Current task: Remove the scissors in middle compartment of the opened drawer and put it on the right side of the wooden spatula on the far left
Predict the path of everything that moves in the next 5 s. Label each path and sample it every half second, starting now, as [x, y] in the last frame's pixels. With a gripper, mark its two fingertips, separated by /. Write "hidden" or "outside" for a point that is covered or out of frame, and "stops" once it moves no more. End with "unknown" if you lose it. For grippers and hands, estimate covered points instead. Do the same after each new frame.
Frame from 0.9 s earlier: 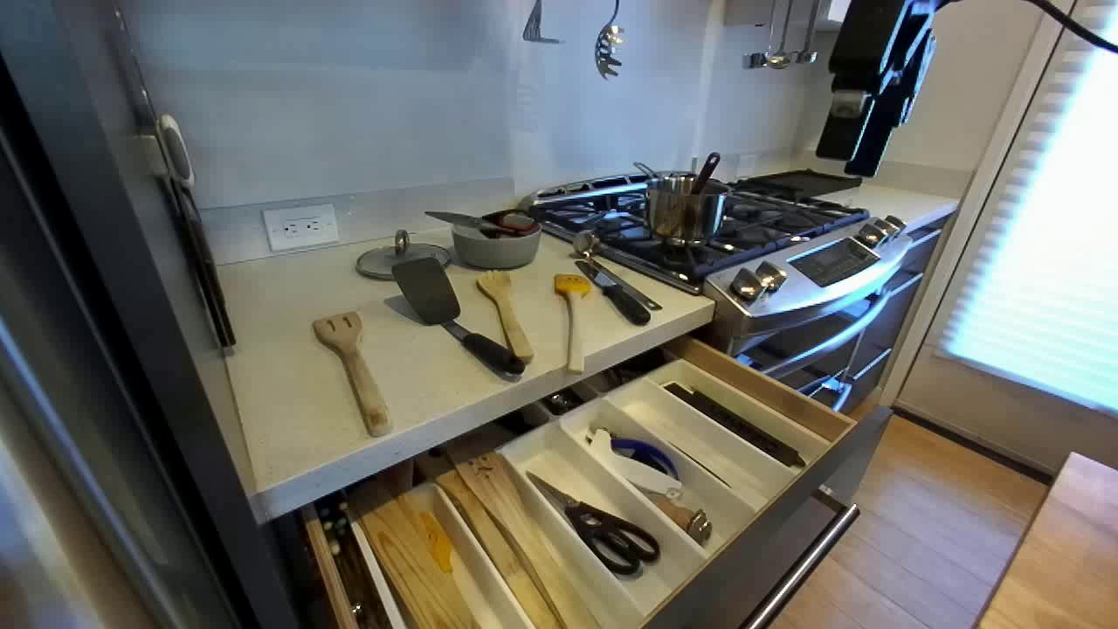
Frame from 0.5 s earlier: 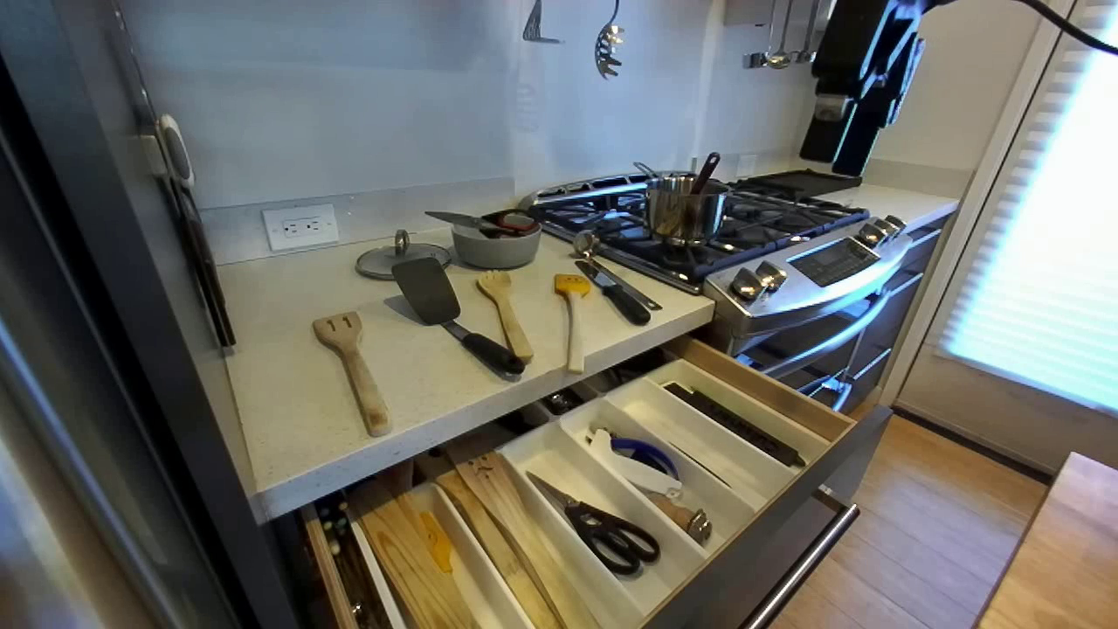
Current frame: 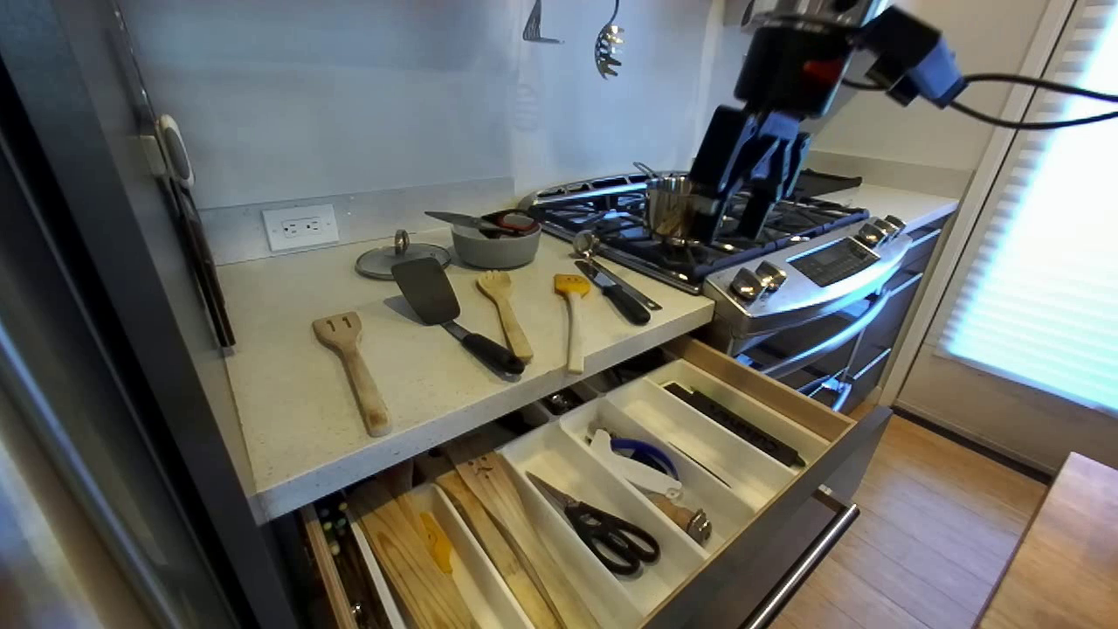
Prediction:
black-handled scissors: [603, 528] [603, 528] [603, 528] [603, 528] [603, 528] [603, 528] [602, 527] [601, 527] [600, 526] [597, 518] [593, 506]
gripper: [744, 238]/[702, 243] [692, 321]/[649, 335] [690, 342]/[644, 355] [692, 462]/[648, 479] [688, 468]/[644, 487] [672, 493]/[635, 516] [649, 521]/[629, 535] [634, 527]/[614, 544] [624, 529]/[602, 550] [618, 534]/[603, 550] [612, 520]/[597, 535]

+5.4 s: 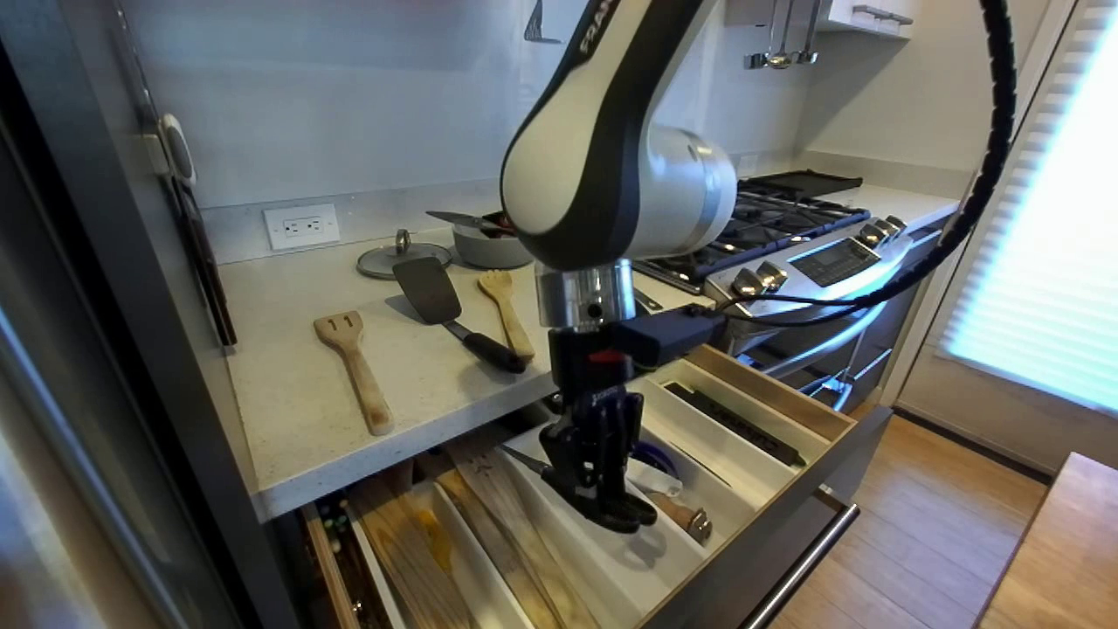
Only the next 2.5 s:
black-handled scissors: [590, 496] [571, 410] [551, 324] [528, 247] [455, 302] [428, 339]
gripper: [615, 502]/[599, 517] [684, 480]/[675, 491] [652, 306]/[637, 305] [543, 262]/[524, 260] [474, 319]/[452, 318] [452, 353]/[423, 352]

